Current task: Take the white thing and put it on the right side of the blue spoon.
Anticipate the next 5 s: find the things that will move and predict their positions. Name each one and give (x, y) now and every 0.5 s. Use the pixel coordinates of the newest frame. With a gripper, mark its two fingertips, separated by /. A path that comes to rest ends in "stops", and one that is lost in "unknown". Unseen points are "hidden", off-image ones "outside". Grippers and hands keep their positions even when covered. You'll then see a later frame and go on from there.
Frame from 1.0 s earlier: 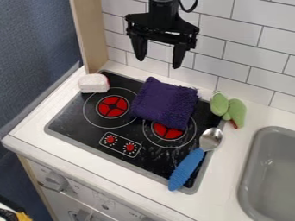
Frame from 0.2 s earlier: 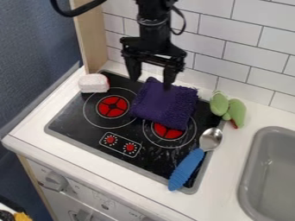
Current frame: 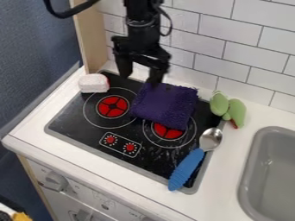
white and red toy sushi: (94, 83) (94, 83) (94, 83) (94, 85) (92, 86) (90, 88) (102, 88) (143, 99) (192, 126) (205, 146) (217, 166)
black robot gripper: (124, 78)/(153, 88) (99, 70)/(116, 86) (96, 71)/(107, 89) (95, 76)/(105, 94) (94, 79)/(103, 96) (93, 82)/(102, 98) (101, 81)/(118, 96) (137, 93)/(161, 107) (183, 119)/(211, 134) (195, 138)/(223, 155) (206, 157)/(234, 175)

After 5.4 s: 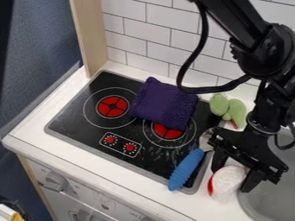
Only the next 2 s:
black robot gripper: (215, 172)/(244, 192) (218, 176)/(250, 199) (206, 170)/(242, 195) (205, 141)/(244, 166) (204, 123)/(246, 148)

